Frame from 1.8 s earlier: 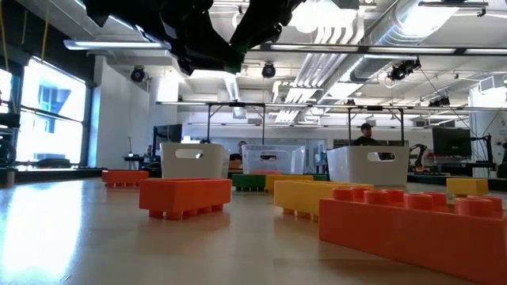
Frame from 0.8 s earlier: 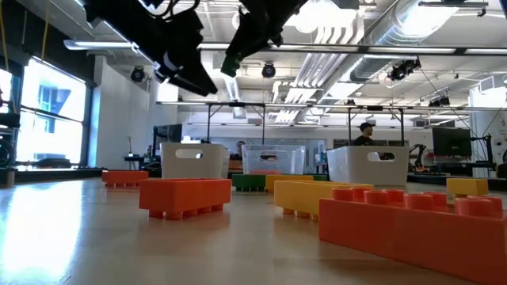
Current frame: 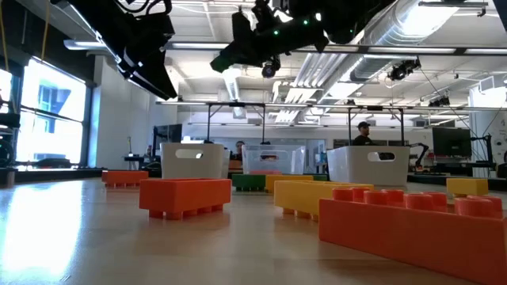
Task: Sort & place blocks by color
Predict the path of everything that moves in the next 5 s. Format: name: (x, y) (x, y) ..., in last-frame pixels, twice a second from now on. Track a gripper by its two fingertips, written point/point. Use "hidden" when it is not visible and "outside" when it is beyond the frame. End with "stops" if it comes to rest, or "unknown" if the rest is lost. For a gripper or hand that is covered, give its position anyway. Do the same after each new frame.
green block: (219, 63) (205, 96) (202, 135) (201, 149) hidden hidden hidden hidden hidden hidden hidden
red block: (125, 178) (125, 178) (125, 178) (125, 178) (125, 178) (125, 178) (125, 178) (125, 178) (125, 178) (125, 178) (155, 162)
robot's left gripper: (169, 99)/(176, 97) (168, 99)/(175, 98) (168, 100)/(174, 98) (164, 103)/(171, 101) (145, 119)/(153, 116) (133, 147)/(142, 150) (127, 159)/(136, 164) (117, 175)/(126, 184) (119, 181)/(122, 185) (119, 179)/(121, 182) (154, 170)/(155, 168)
robot's right gripper: (221, 55)/(227, 59) (203, 88)/(209, 91) (199, 127)/(206, 128) (197, 128)/(212, 130) (213, 116)/(225, 117) (231, 109)/(241, 109) (237, 88)/(246, 88) (245, 90)/(253, 90) (254, 91)/(260, 90) (265, 75)/(269, 74) (287, 46)/(289, 48)

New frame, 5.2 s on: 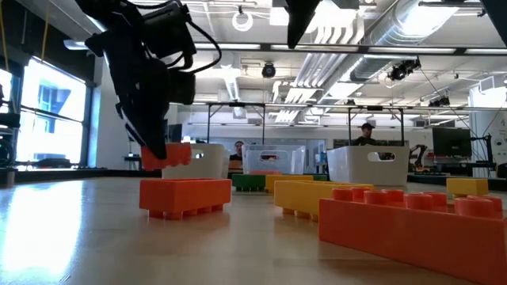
red block: (166, 156) (193, 120) (217, 77) (241, 33) (245, 26) (249, 19) (257, 24) (272, 40) (284, 61) (284, 94) (282, 125)
robot's left gripper: (163, 164)/(163, 159) (194, 133)/(191, 122) (227, 87)/(222, 72) (248, 46)/(242, 30) (256, 25)/(250, 8) (256, 26)/(249, 5) (261, 36)/(252, 7) (258, 71)/(254, 45) (251, 96)/(251, 79) (245, 109)/(249, 99) (228, 126)/(233, 122)
robot's right gripper: (291, 47)/(292, 49) (297, 50)/(291, 59) (283, 22)/(265, 36) (274, 7)/(254, 25) (263, 4)/(248, 19) (260, 12)/(254, 16) (262, 19)/(258, 22) (280, 39)/(276, 40) (288, 62)/(288, 62) (285, 93)/(287, 93) (282, 125)/(284, 125)

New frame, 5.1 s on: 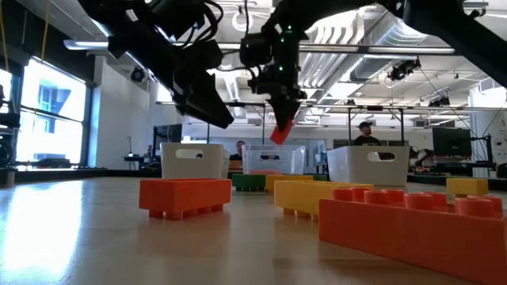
red block: (281, 131) (278, 162) (279, 174) stops
robot's left gripper: (228, 127)/(232, 123) (225, 129)/(230, 125) (224, 128)/(230, 126) (222, 126)/(228, 128) (216, 112)/(223, 118) (221, 109)/(228, 114) (224, 106)/(232, 110) stops
robot's right gripper: (282, 132)/(285, 132) (278, 140)/(282, 138) (279, 124)/(283, 123) (288, 119)/(290, 118) (314, 124)/(314, 122) (365, 108)/(369, 107) (413, 106)/(422, 110) (442, 121)/(454, 124) (437, 117)/(456, 121) (452, 143)/(467, 140) (460, 173)/(472, 163)

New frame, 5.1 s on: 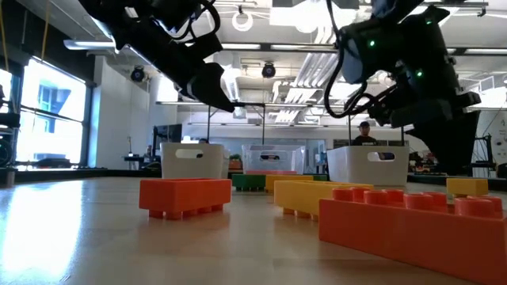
yellow block: (467, 188) (467, 188) (465, 188) (427, 175) (363, 139) (348, 122) (359, 138) (360, 145) hidden hidden hidden
robot's left gripper: (226, 108)/(234, 111) (226, 107)/(234, 110) (231, 107)/(237, 109) (238, 107)/(241, 105) (230, 118)/(238, 109) (236, 99)/(245, 89) (232, 114)/(243, 104) (233, 147)/(245, 141) (236, 159)/(249, 152) (241, 153)/(254, 147) (245, 174)/(258, 170)
robot's right gripper: (458, 174)/(469, 165) (464, 189)/(473, 179) (478, 192)/(483, 188) (432, 189)/(443, 188) (351, 137)/(358, 139) (338, 117)/(344, 117) (351, 148)/(356, 147) (351, 149)/(361, 146) stops

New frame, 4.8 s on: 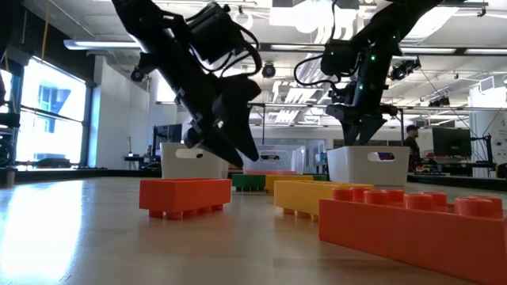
green block: (249, 182) (249, 182) (248, 176) (248, 161) (247, 147) (226, 122) (209, 121) (203, 138) hidden hidden hidden
robot's left gripper: (243, 166)/(256, 162) (242, 180)/(255, 178) (238, 192)/(250, 195) (244, 190)/(249, 191) (238, 162)/(243, 162) (217, 121)/(222, 122) (195, 122)/(200, 123) (194, 142)/(201, 142) (191, 143)/(202, 143) (201, 129)/(211, 128) (207, 121)/(215, 119)
robot's right gripper: (348, 149)/(361, 147) (348, 149)/(360, 147) (347, 149)/(360, 147) (345, 142)/(358, 141) (337, 119)/(349, 122) (328, 109)/(341, 115) (325, 101)/(337, 109) (326, 100)/(338, 108) (327, 95)/(339, 105) (348, 78)/(356, 97) (400, 73)/(422, 97)

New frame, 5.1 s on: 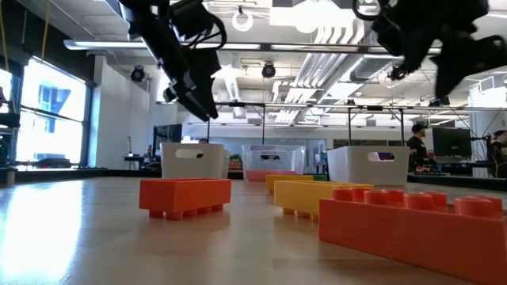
red block: hidden hidden hidden hidden hidden hidden hidden (387, 134) (284, 106) (278, 102) (276, 119)
robot's left gripper: (208, 120)/(216, 118) (207, 121)/(215, 119) (203, 123)/(211, 120) (205, 121)/(212, 117) (205, 120)/(212, 117) (205, 120)/(212, 117) (198, 124)/(205, 121) (198, 124)/(206, 120) (198, 124)/(207, 119) (198, 122)/(206, 114) (195, 119)/(200, 107)
robot's right gripper: (414, 74)/(441, 97) (497, 76)/outside outside outside outside outside outside (360, 137)/(373, 144) (274, 107)/(281, 113) (269, 104)/(275, 106) (267, 121)/(274, 124)

